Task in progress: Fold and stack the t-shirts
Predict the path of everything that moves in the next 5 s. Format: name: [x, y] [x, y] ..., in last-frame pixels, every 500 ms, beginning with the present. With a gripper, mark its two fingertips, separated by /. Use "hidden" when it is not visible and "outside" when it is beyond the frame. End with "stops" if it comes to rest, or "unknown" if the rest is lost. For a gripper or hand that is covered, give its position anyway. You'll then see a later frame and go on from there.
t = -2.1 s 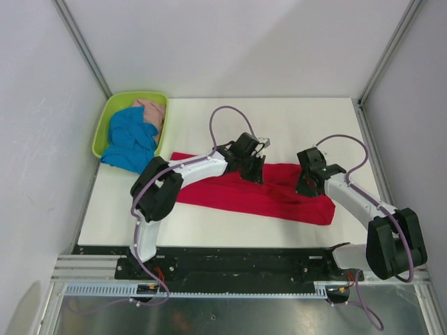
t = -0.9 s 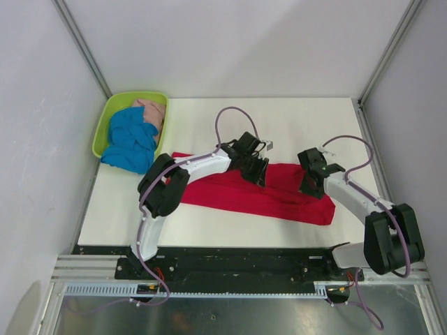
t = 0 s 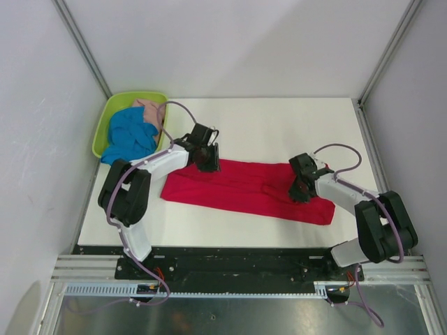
red t-shirt: [250, 188] [250, 188] [250, 188] [248, 179] [245, 166] [252, 162] [260, 163] [269, 166] [272, 167] stops
robot's left gripper: [214, 171]/[220, 170] [211, 170]/[216, 169] [210, 171]/[215, 170] [208, 170]/[213, 169] [205, 183]/[211, 182] [209, 194]/[214, 194] [228, 203]/[234, 203] [249, 209]/[254, 209] [255, 213]/[262, 213] [249, 190]/[257, 191] [239, 202]/[244, 203]
robot's right gripper: [293, 197]/[296, 199] [311, 200]/[317, 207] [311, 217]/[315, 224] [314, 194]/[317, 201] [312, 150]/[316, 155] [312, 137]/[321, 144] [323, 141]/[332, 148] [326, 132]/[335, 139] [326, 123]/[338, 131] [325, 123]/[338, 132] [298, 165]/[306, 171]

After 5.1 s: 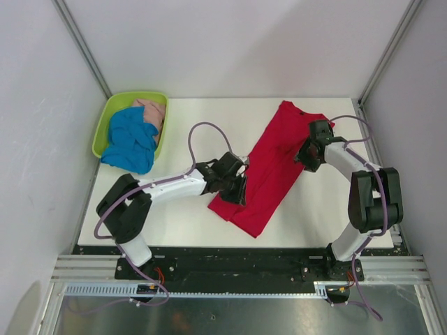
robot's left gripper: [239, 203]/[245, 205] [237, 209]/[243, 211] [238, 212]/[240, 213] [237, 215]/[237, 215] [233, 215]/[239, 216] [224, 200]/[231, 202] [210, 194]/[216, 194] [210, 197]/[214, 198] [208, 202]/[213, 202] [208, 201]/[214, 201] [212, 204]/[212, 204]
robot's right gripper: [297, 163]/[305, 168] [294, 162]/[302, 167] [296, 163]/[304, 167] [297, 162]/[304, 167] [297, 162]/[305, 167] [285, 149]/[293, 153] [277, 151]/[284, 155] [277, 147]/[280, 149] [278, 147]/[280, 149] [279, 149]/[279, 149] [281, 151]/[281, 151]

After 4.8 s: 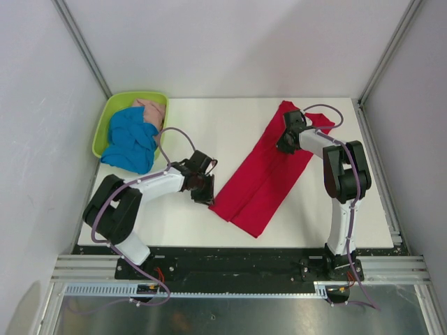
robot's left gripper: [210, 203]/[213, 203] [212, 205]/[212, 205] [212, 205]/[212, 205] [211, 214]/[211, 214] [211, 217]/[211, 217] [211, 216]/[211, 216] [211, 216]/[211, 216] [211, 216]/[211, 216] [211, 216]/[211, 216] [211, 217]/[211, 217] [215, 221]/[215, 221]
robot's right gripper: [280, 150]/[280, 150] [282, 151]/[282, 151] [282, 152]/[287, 155] [275, 164]/[283, 168] [259, 227]/[266, 231] [266, 245]/[272, 249] [262, 244]/[268, 249] [260, 241]/[266, 246] [259, 241]/[265, 247] [261, 245]/[263, 247] [270, 244]/[270, 244]

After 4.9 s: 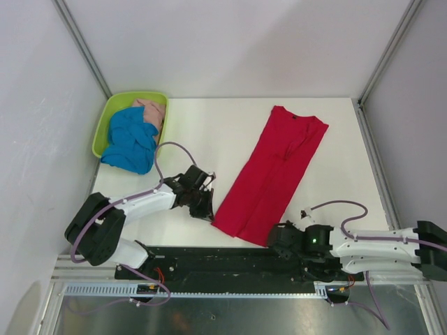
red t-shirt: [272, 176] [276, 169] [280, 161] [282, 157] stops
robot's left gripper: [214, 220]/[214, 220] [231, 206]/[231, 206] [254, 174]/[254, 174] [260, 157]/[260, 157] [263, 149]/[263, 149] [260, 144]/[260, 144] [260, 144]/[260, 144] [251, 140]/[263, 137] [260, 151]/[262, 151] [264, 150]/[266, 149] [261, 139]/[264, 139]
robot's right gripper: [268, 244]/[268, 244] [281, 230]/[281, 230] [300, 193]/[300, 193] [303, 176]/[303, 176] [305, 168]/[305, 168] [307, 163]/[307, 163] [307, 163]/[307, 163] [307, 149]/[313, 156] [288, 157]/[288, 158] [283, 152]/[285, 153] [284, 154]/[286, 156]

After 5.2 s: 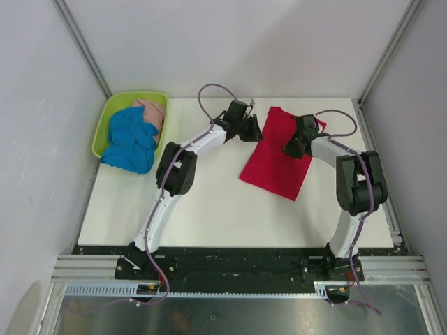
robot's left gripper: [261, 140]/[264, 140] [260, 143]/[264, 142] [261, 142]/[264, 142] [261, 141]/[261, 141] [253, 140]/[263, 139] [225, 163]/[235, 161] [229, 171]/[237, 169] [234, 172]/[240, 171] [233, 176]/[238, 175] stops
robot's right gripper: [284, 152]/[286, 153] [281, 146]/[283, 148] [280, 150]/[282, 151] [279, 149]/[281, 150] [277, 148]/[279, 149] [273, 148]/[276, 149] [275, 146]/[279, 147] [281, 140]/[284, 141] [287, 170]/[290, 172] [290, 194]/[294, 196] [289, 196]/[293, 199]

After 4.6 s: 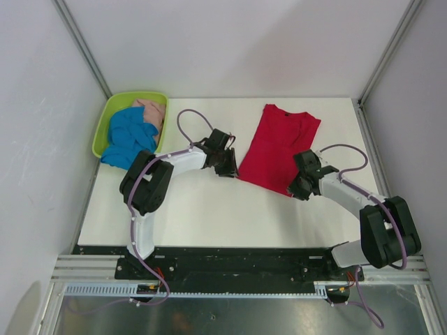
red t-shirt: [278, 149] [278, 149] [278, 149] [278, 149] [260, 163] [256, 174] [260, 163] [262, 155] [259, 147] [258, 143] [258, 143]
robot's left gripper: [235, 176]/[239, 176] [234, 176]/[240, 176] [235, 177]/[239, 176] [238, 176]/[238, 176] [224, 196]/[224, 196] [217, 206]/[217, 206] [226, 174]/[226, 174] [234, 133]/[234, 133] [233, 125]/[233, 125] [225, 119]/[231, 116] [229, 122]/[230, 122]
robot's right gripper: [290, 193]/[294, 195] [288, 195]/[292, 198] [289, 195]/[289, 195] [289, 195]/[289, 195] [284, 206]/[284, 206] [283, 217]/[283, 217] [293, 188]/[293, 188] [296, 145]/[296, 145] [285, 129]/[285, 129] [280, 117]/[288, 122] [280, 116]/[283, 118]

